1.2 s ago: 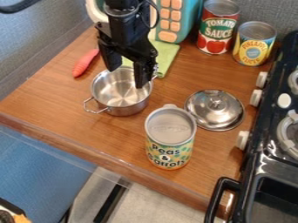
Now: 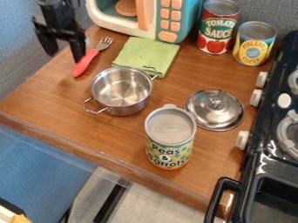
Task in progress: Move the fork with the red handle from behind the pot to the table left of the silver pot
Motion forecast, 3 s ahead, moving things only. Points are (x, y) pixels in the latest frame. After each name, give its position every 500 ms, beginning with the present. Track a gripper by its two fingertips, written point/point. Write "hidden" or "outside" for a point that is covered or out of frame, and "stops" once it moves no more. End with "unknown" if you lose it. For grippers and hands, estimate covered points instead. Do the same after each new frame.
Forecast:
red-handled fork: (92, 56) (92, 56) (91, 57) (82, 64) (73, 88) (69, 100) (65, 103)
black robot gripper: (53, 54)/(78, 62) (71, 66)/(94, 73) (74, 65)/(88, 70) (63, 74)/(78, 81) (54, 99)/(69, 106) (44, 104)/(64, 113) (33, 95)/(61, 108)

